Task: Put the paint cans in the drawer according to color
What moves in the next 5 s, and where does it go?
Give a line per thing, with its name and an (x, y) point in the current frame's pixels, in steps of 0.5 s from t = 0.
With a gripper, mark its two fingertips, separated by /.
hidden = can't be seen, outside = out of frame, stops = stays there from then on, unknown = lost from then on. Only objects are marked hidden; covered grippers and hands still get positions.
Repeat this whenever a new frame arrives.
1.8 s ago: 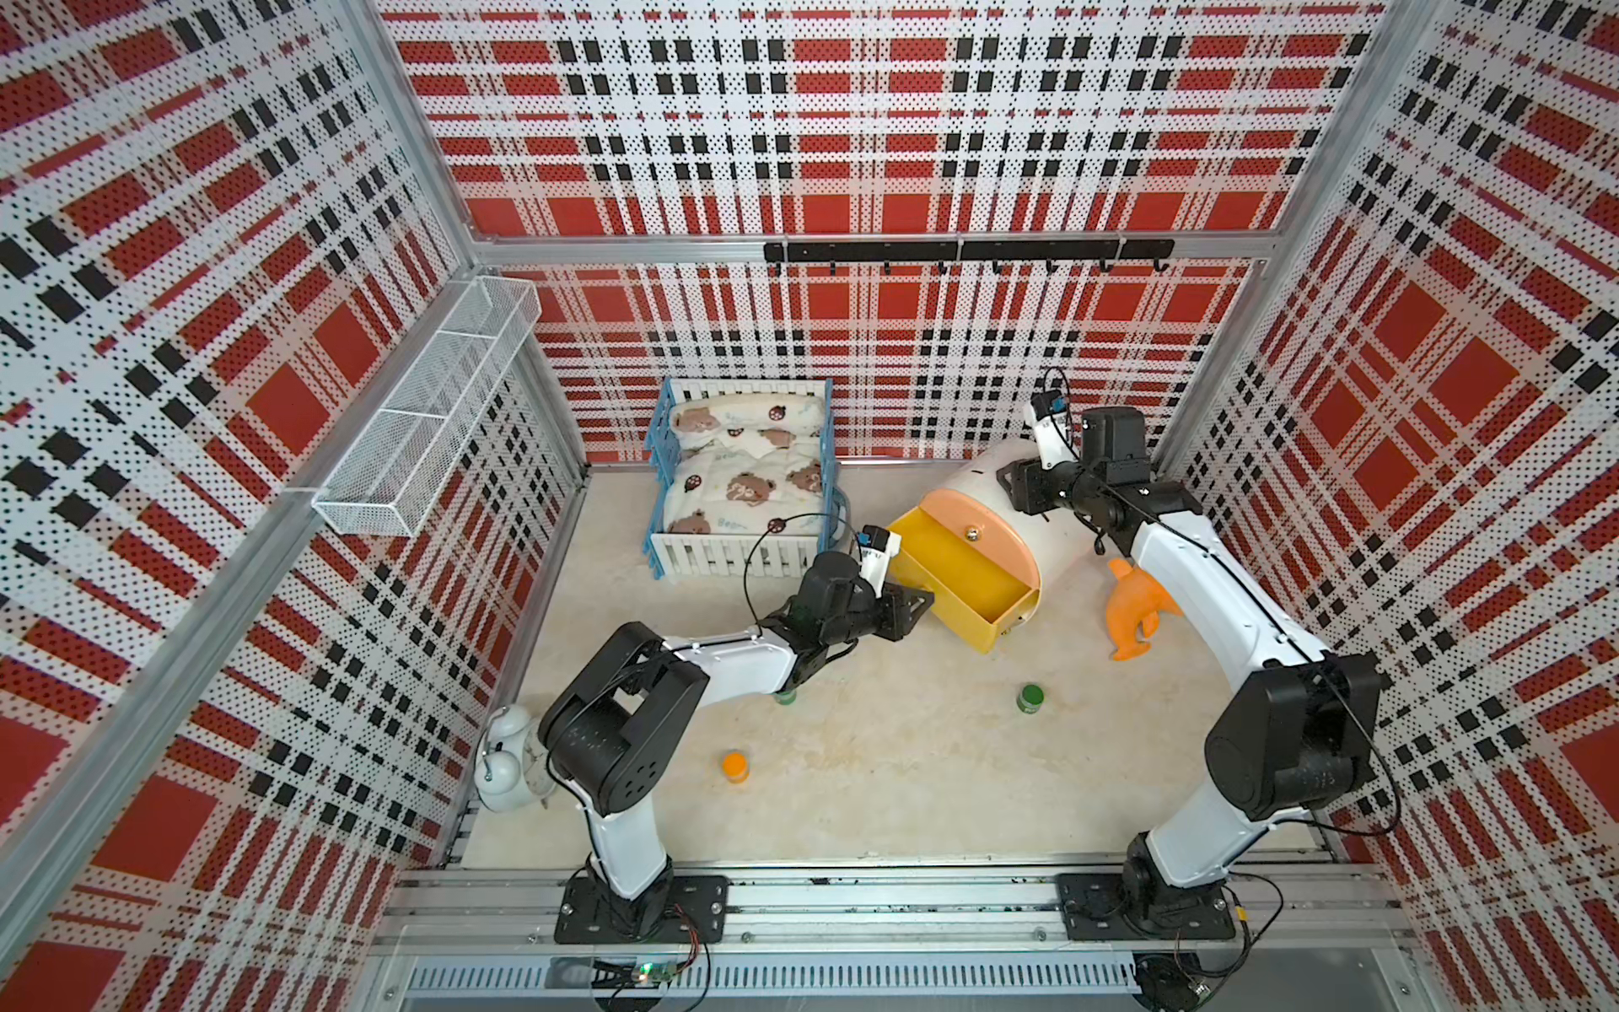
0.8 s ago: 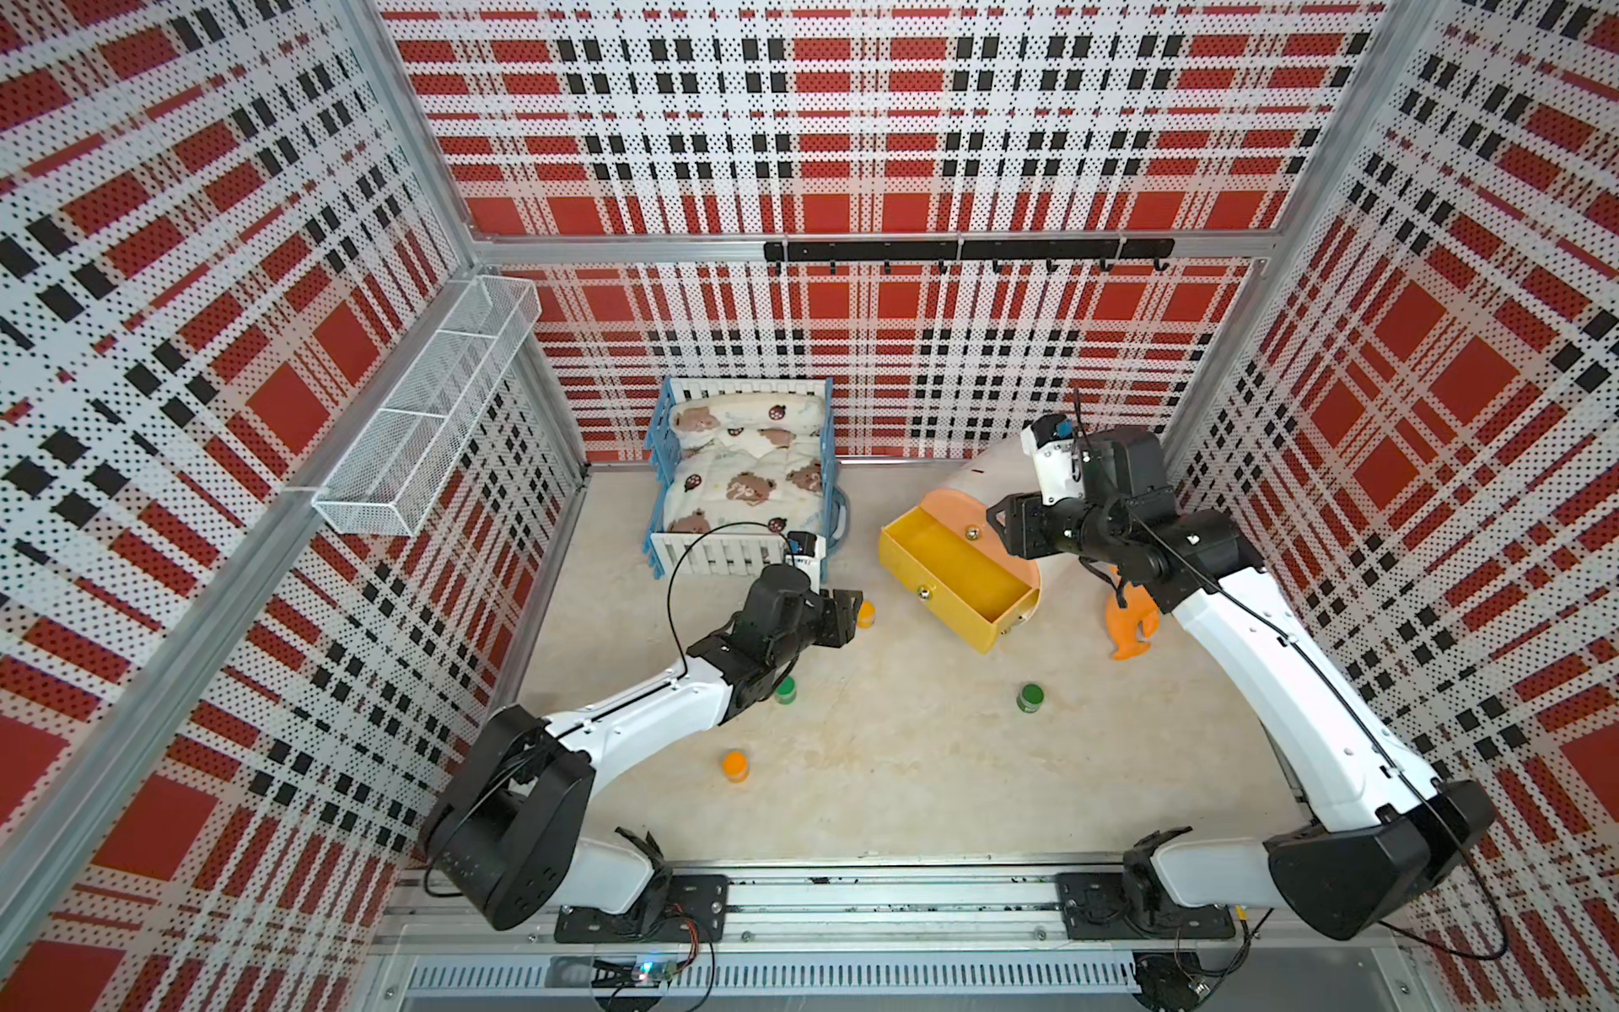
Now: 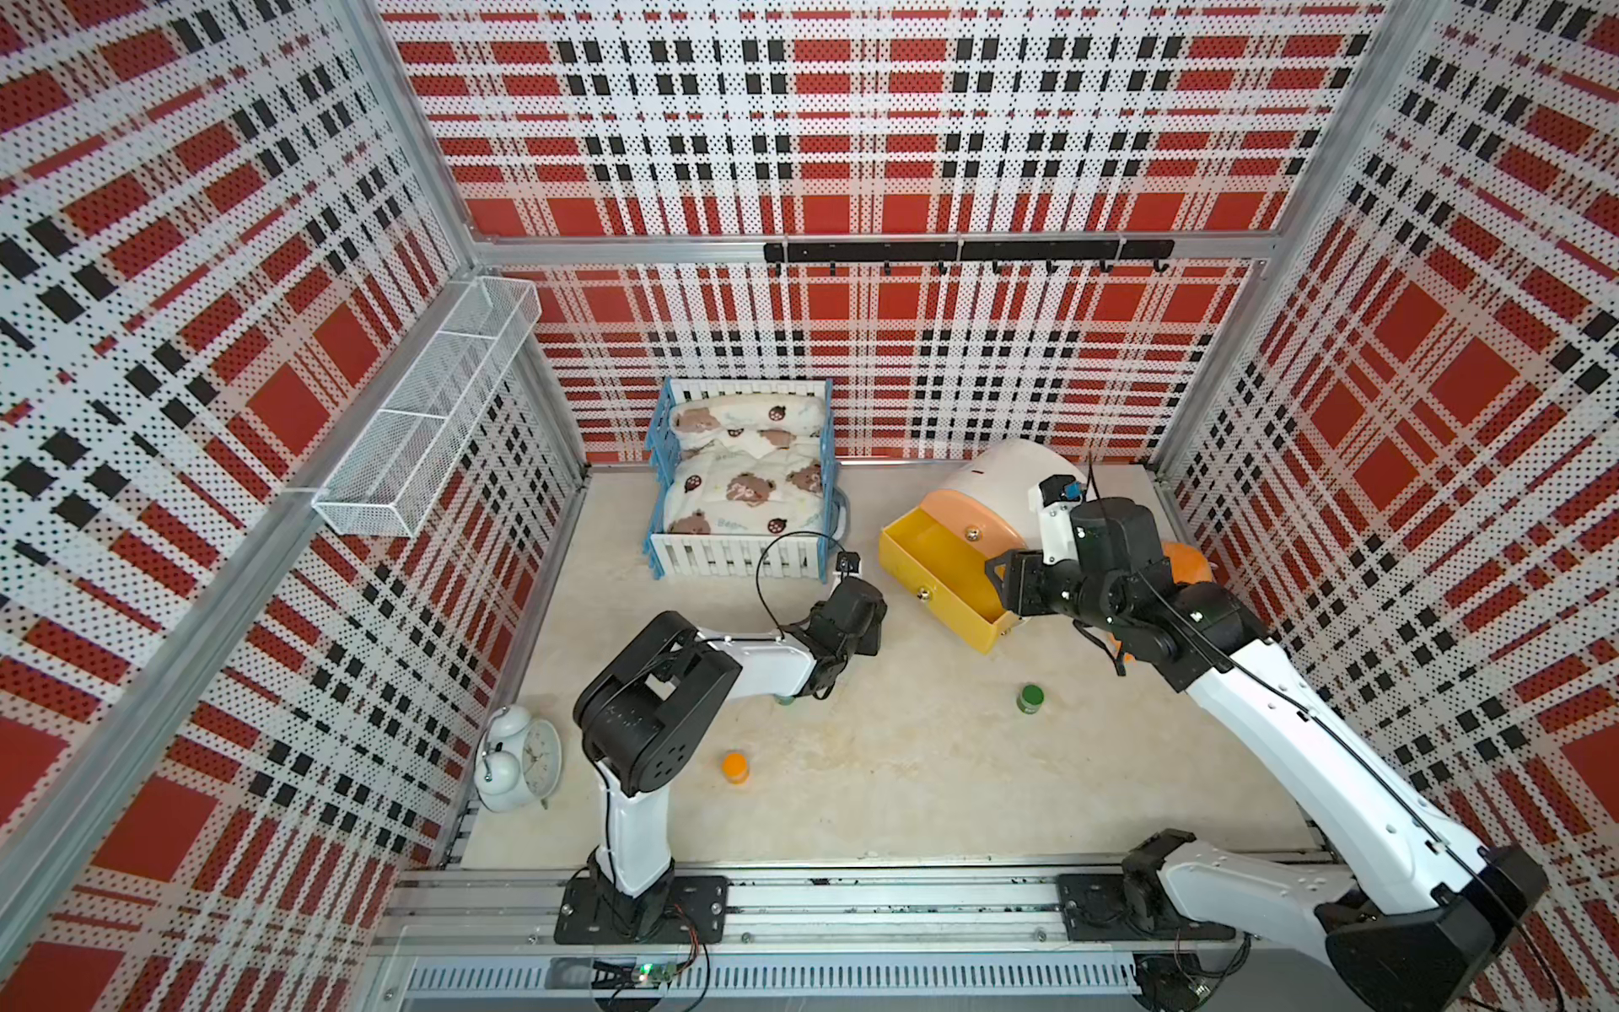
robot's left gripper: (839, 610)/(872, 613) (844, 602)/(874, 604) (847, 605)/(865, 606) (871, 531)/(893, 533) (930, 525)/(953, 530) (933, 535)/(954, 540) (931, 533)/(961, 541) (918, 513)/(951, 520) (749, 499)/(783, 492) (599, 535)/(635, 519) (608, 554)/(644, 539)
robot's right gripper: (987, 566)/(1018, 565) (998, 561)/(1028, 560) (998, 562)/(1029, 562) (1002, 564)/(1034, 563) (1013, 561)/(1045, 561) (1018, 561)/(1050, 560) (1018, 561)/(1049, 561) (1008, 562)/(1036, 562) (874, 577)/(902, 568) (760, 687)/(787, 670) (712, 765)/(740, 743)

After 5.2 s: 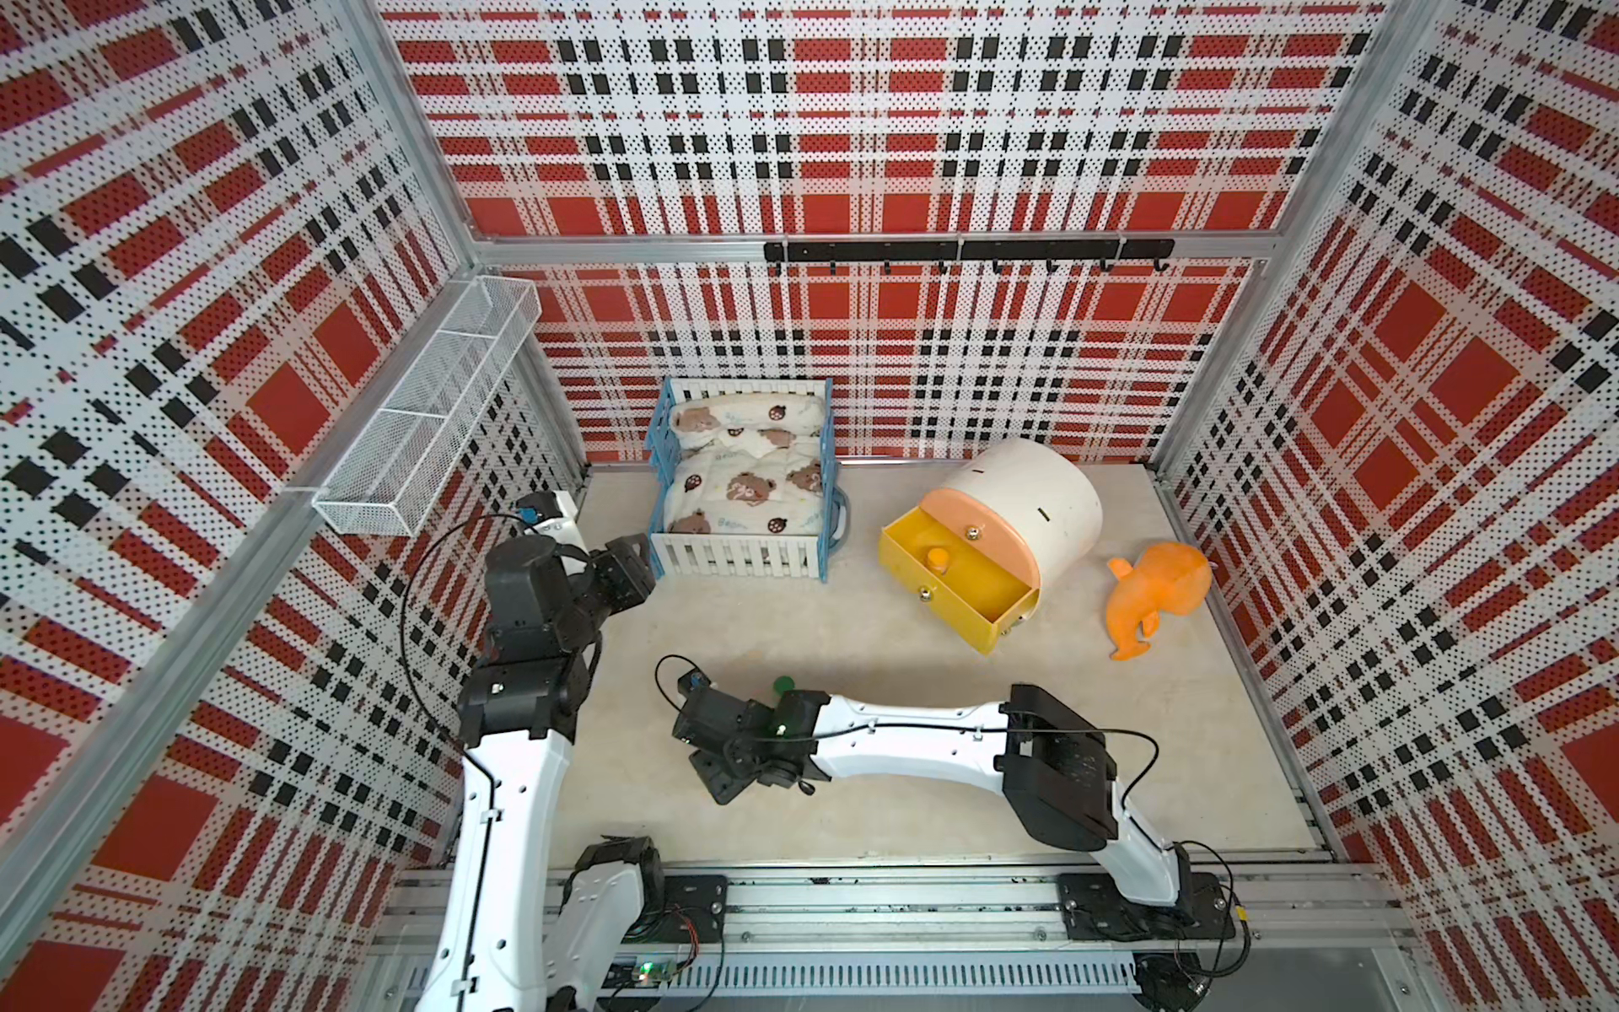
robot's left gripper: (609, 555)/(646, 540) (611, 558)/(647, 543) (614, 560)/(651, 545) (617, 560)/(653, 545) (618, 560)/(654, 545) (619, 560)/(655, 546) (620, 560)/(656, 546) (623, 560)/(659, 546) (641, 557)/(677, 545) (704, 538)/(744, 533) (821, 557)/(858, 563)
robot's right gripper: (703, 771)/(733, 747) (714, 778)/(748, 752) (720, 775)/(743, 758) (753, 726)/(777, 708) (858, 622)/(884, 611) (951, 576)/(978, 572) (962, 569)/(988, 567) (964, 573)/(989, 571) (958, 577)/(988, 575) (964, 536)/(1002, 533) (1039, 461)/(1084, 463)

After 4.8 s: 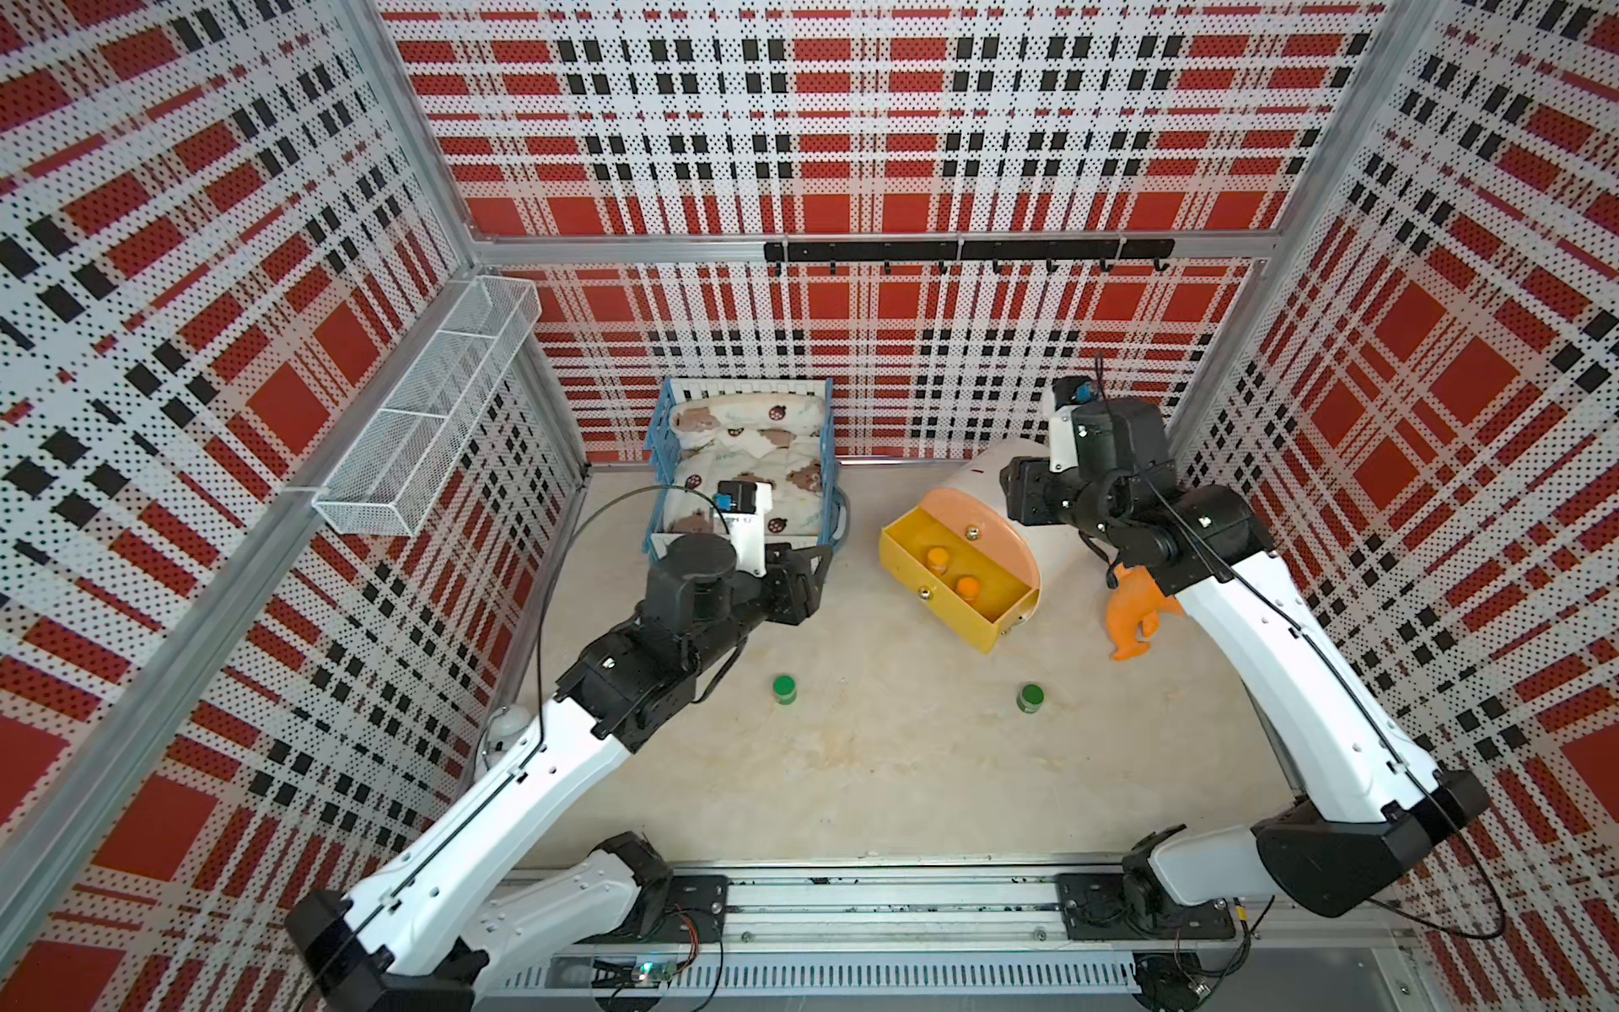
robot's left gripper: (789, 547)/(829, 551) (856, 577)/(889, 584) (891, 600)/(910, 603) (913, 596)/(931, 599) (919, 593)/(934, 596) (932, 585)/(944, 587) (953, 569)/(971, 572) (954, 564)/(978, 567) (938, 571)/(974, 576) (924, 584)/(970, 591) (930, 600)/(973, 605)
robot's right gripper: (1004, 476)/(1048, 475) (1090, 441)/(1134, 451) (1052, 439)/(1086, 447) (1043, 435)/(1077, 441) (1037, 444)/(1071, 450) (1034, 448)/(1066, 453) (1034, 447)/(1064, 452) (1034, 447)/(1063, 452) (1031, 447)/(1063, 452) (1028, 452)/(1071, 458) (1024, 445)/(1076, 450)

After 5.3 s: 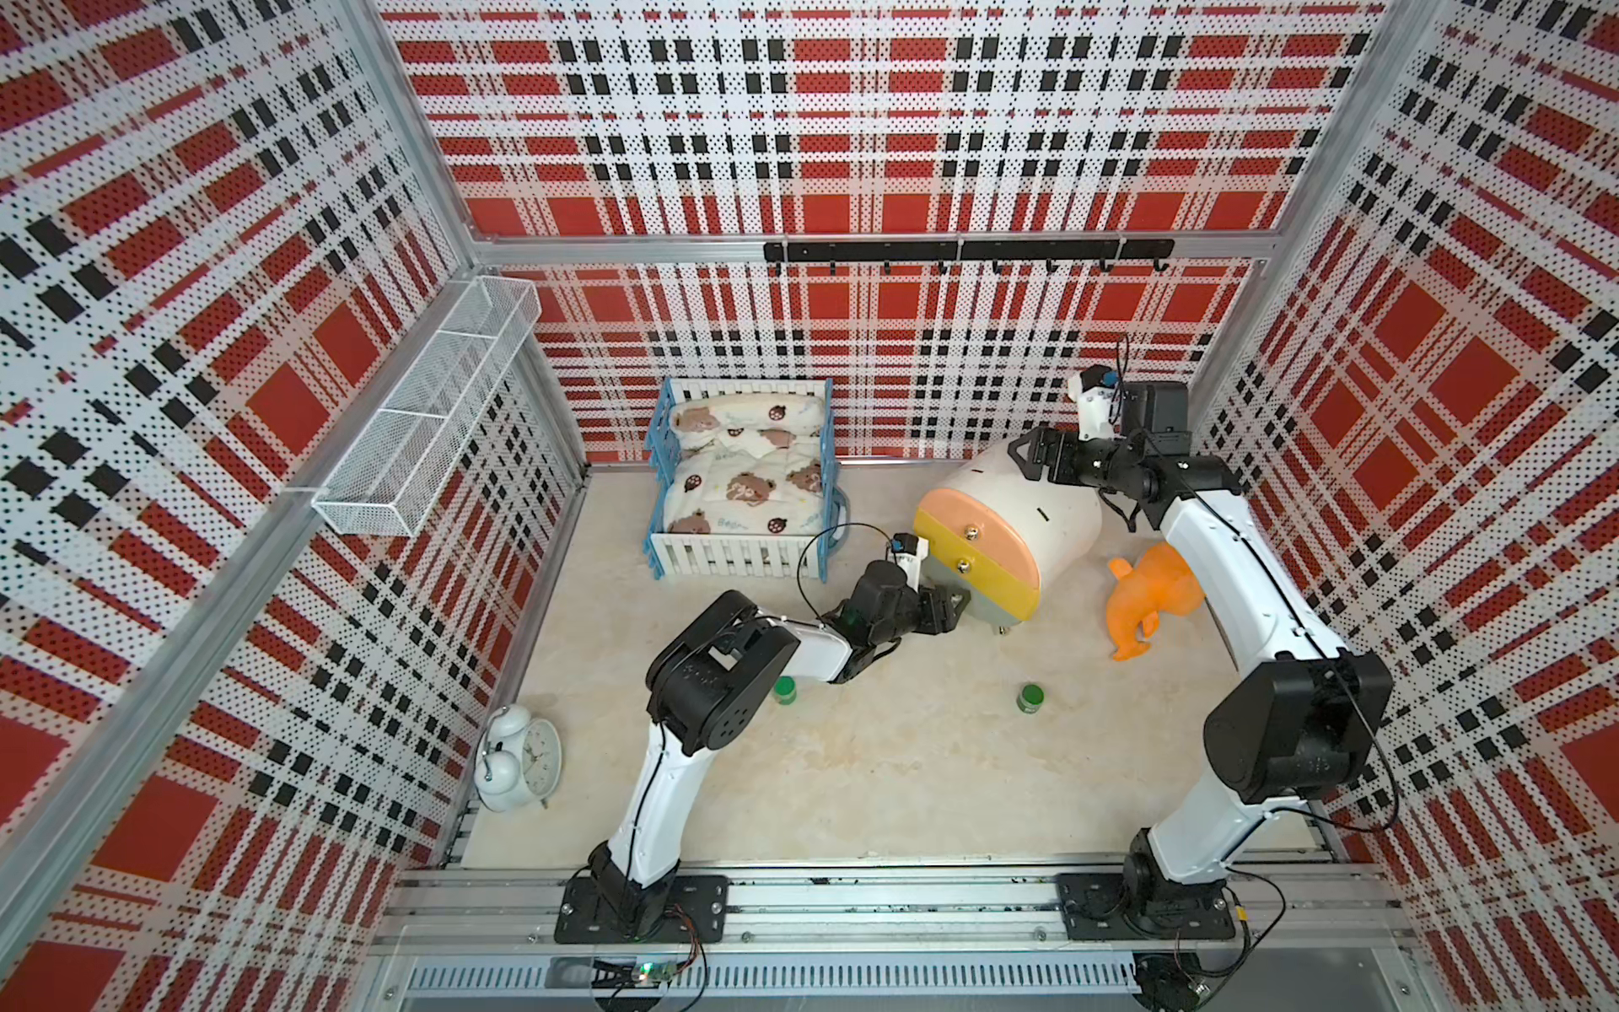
robot's left gripper: (940, 595)/(971, 597) (947, 598)/(965, 599) (951, 594)/(965, 595) (948, 598)/(960, 599) (925, 616)/(936, 618) (909, 622)/(926, 624) (880, 591)/(923, 600) (827, 567)/(876, 579) (811, 585)/(862, 597) stops
robot's right gripper: (1009, 448)/(1057, 453) (992, 452)/(1037, 456) (990, 453)/(1035, 457) (993, 452)/(1038, 455) (994, 452)/(1040, 454) (996, 453)/(1041, 454) (1023, 449)/(1076, 452) (1050, 555)/(1108, 563) (1028, 689)/(1088, 702) (1016, 690)/(1066, 703) (1016, 701)/(1055, 710)

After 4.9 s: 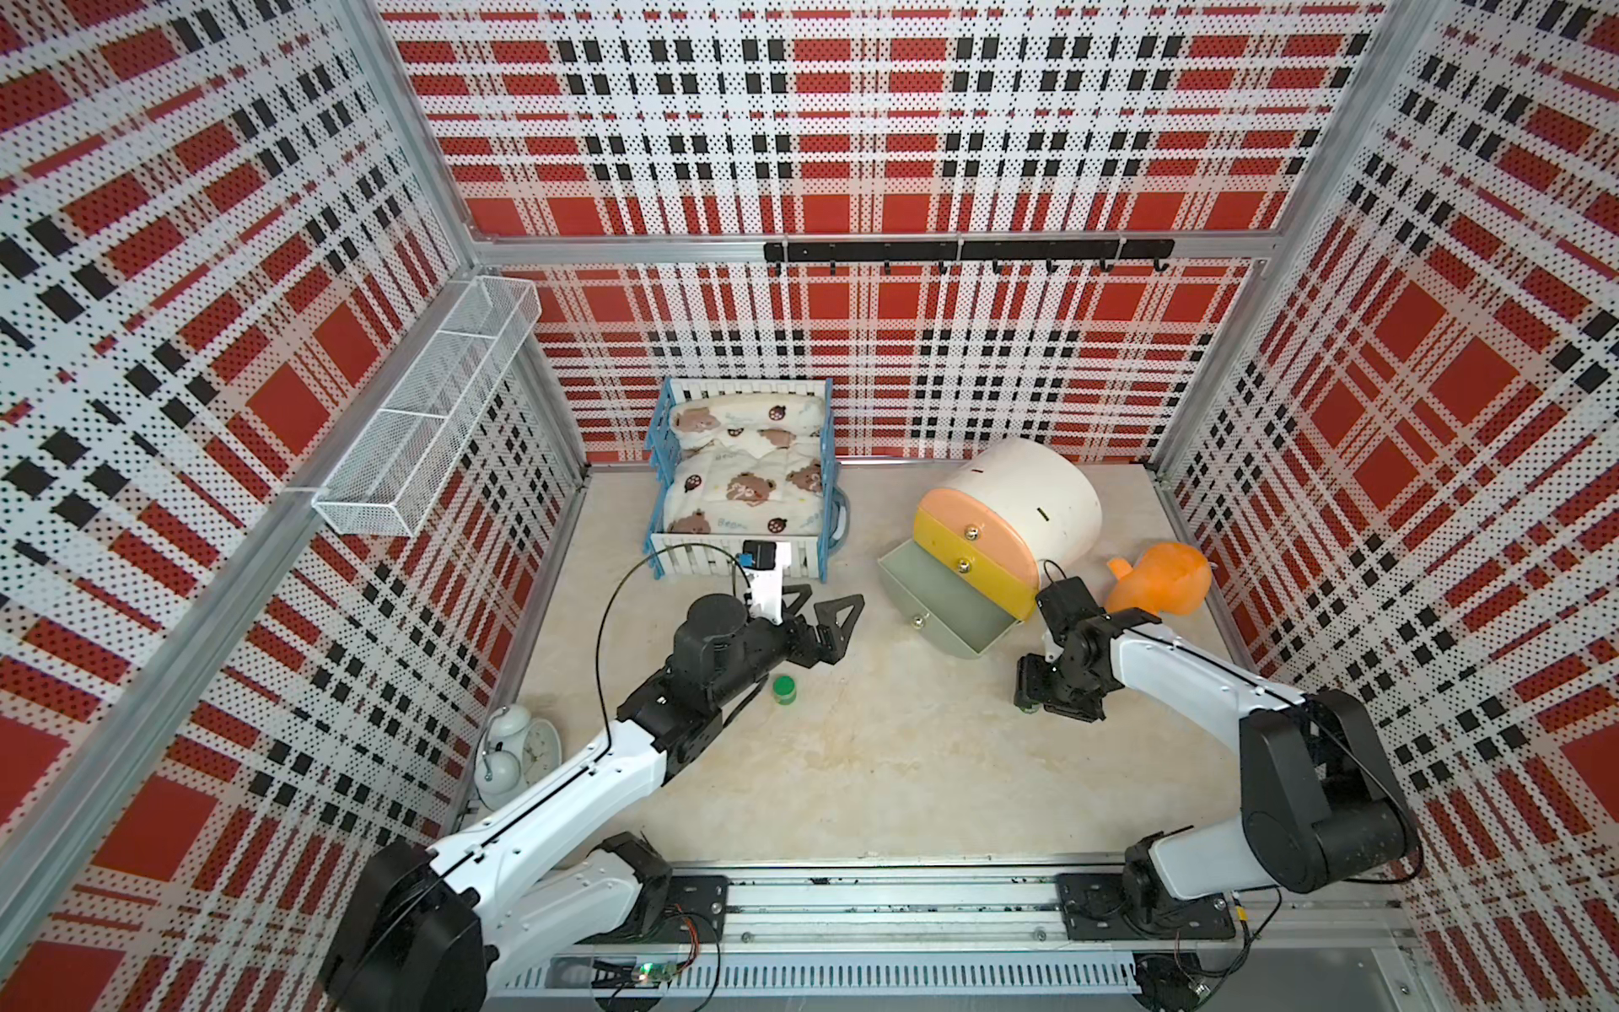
green paint can: (1030, 698) (1036, 697) (1045, 693) hidden hidden hidden hidden hidden hidden (936, 605) (936, 605)
robot's left gripper: (810, 589)/(862, 601) (811, 589)/(862, 601) (807, 586)/(858, 598) (801, 583)/(852, 594) (795, 582)/(847, 594) (794, 582)/(846, 593) (794, 582)/(845, 593) (791, 581)/(842, 591) (788, 580)/(840, 589) (786, 587)/(839, 594) (776, 624)/(830, 617)
robot's right gripper: (1015, 701)/(1057, 711) (1025, 698)/(1048, 703) (1037, 671)/(1062, 675) (990, 639)/(1016, 639) (936, 607)/(960, 606) (916, 585)/(940, 584) (925, 585)/(949, 584) (925, 595)/(948, 594) (922, 595)/(949, 594) (918, 574)/(953, 573) (932, 529)/(969, 528)

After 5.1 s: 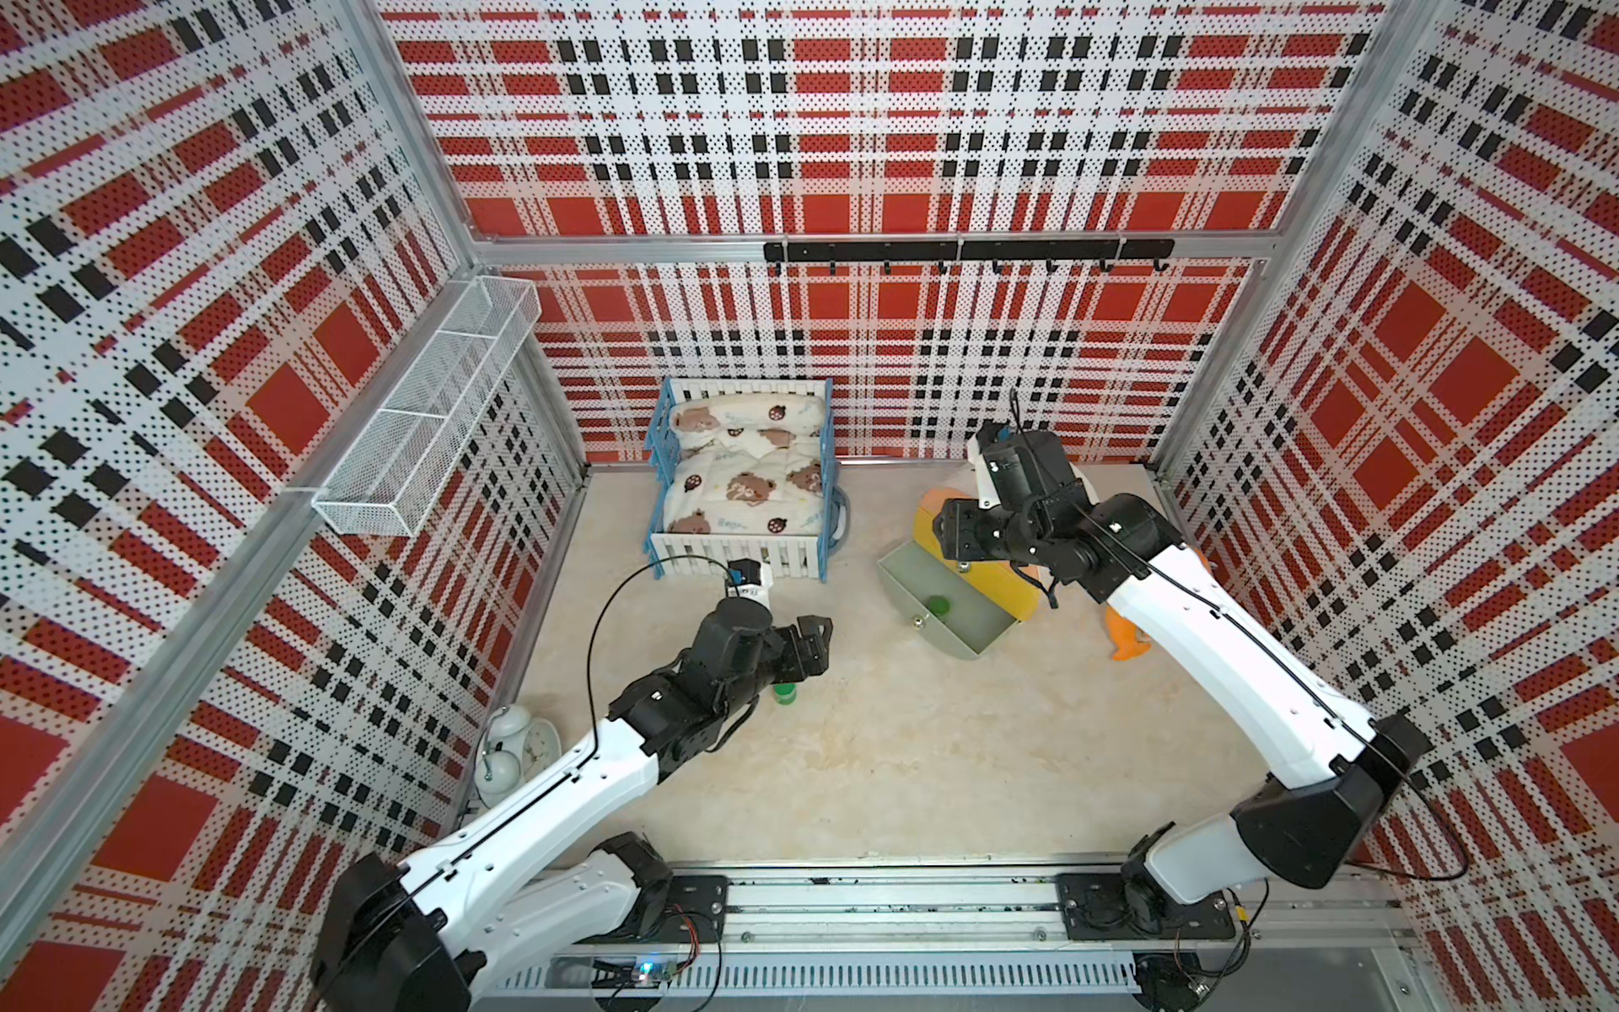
green paint can: (784, 688) (784, 688) hidden hidden hidden hidden (815, 681) (819, 688) (810, 690) (807, 691) hidden
robot's left gripper: (776, 631)/(829, 624) (757, 662)/(806, 654) (751, 685)/(794, 679) (763, 692)/(801, 689) (767, 688)/(796, 685) (778, 679)/(800, 674) (802, 682)/(818, 674) (804, 690)/(819, 681) (774, 683)/(804, 669) (791, 652)/(836, 649) (782, 672)/(819, 673)
robot's right gripper: (936, 524)/(974, 524) (976, 503)/(1023, 506) (1008, 535)/(1060, 540) (1013, 536)/(1065, 542) (1016, 537)/(1068, 544) stops

